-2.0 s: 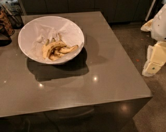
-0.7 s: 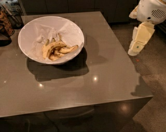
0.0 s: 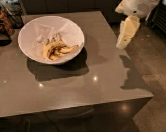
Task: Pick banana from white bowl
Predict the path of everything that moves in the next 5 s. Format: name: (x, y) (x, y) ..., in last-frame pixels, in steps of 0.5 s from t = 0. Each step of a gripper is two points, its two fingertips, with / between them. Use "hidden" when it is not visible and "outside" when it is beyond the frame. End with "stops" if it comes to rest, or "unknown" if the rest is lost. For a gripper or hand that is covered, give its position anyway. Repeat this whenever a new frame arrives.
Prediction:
robot gripper: (120, 47)/(117, 11) (106, 40)/(101, 6) (99, 37)/(91, 3) (92, 36)/(83, 2) (82, 34)/(70, 3) (78, 33)/(66, 2) (72, 34)/(60, 5) (66, 37)/(55, 11) (59, 38)/(52, 20) (60, 41)/(53, 23) (62, 45)/(56, 30)

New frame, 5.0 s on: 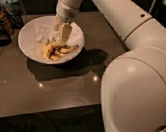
spotted yellow banana: (55, 46) (55, 46) (55, 46) (55, 46) (55, 46) (55, 46) (55, 46) (55, 46) (55, 46) (54, 46) (51, 43)
robot gripper: (62, 45)/(56, 30) (62, 46)/(56, 31) (63, 45)/(56, 31) (62, 46)/(55, 32) (61, 47)/(54, 34) (60, 48)/(53, 36) (59, 50)/(53, 41) (59, 50)/(54, 43) (58, 49)/(54, 44) (57, 48)/(53, 43) (55, 46)/(51, 39)

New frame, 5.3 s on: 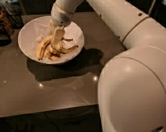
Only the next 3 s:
spotted yellow banana: (50, 42) (49, 41) (48, 41) (47, 43) (44, 46) (44, 51) (45, 59)
robot gripper: (53, 44)/(50, 37) (53, 44)/(50, 37) (53, 45)/(50, 37) (52, 47)/(49, 39) (50, 49)/(47, 41) (51, 55)/(48, 46) (53, 65)/(50, 55)

